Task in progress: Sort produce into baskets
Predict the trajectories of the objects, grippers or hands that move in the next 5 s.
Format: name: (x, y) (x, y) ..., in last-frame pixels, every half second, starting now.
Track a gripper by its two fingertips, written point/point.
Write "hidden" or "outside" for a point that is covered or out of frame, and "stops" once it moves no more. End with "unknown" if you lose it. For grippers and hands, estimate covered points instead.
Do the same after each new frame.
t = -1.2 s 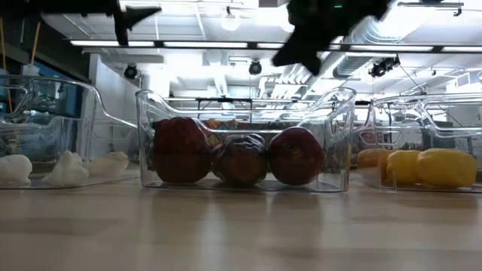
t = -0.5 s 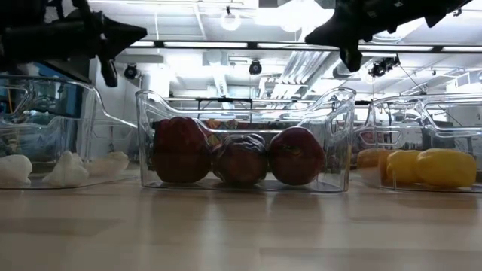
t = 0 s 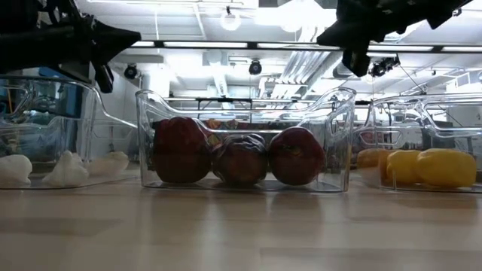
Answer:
robot's left gripper: (142, 36)/(142, 36) (138, 31)/(138, 31) (139, 35)/(139, 35) (128, 22)/(128, 22) (123, 45)/(123, 45) (125, 66)/(125, 66) stops
robot's right gripper: (317, 43)/(317, 43) (354, 12)/(354, 12) (373, 24)/(373, 24) (383, 38)/(383, 38) (384, 70)/(384, 70) (393, 91)/(393, 91) (392, 50)/(392, 50) (394, 61)/(394, 61) stops

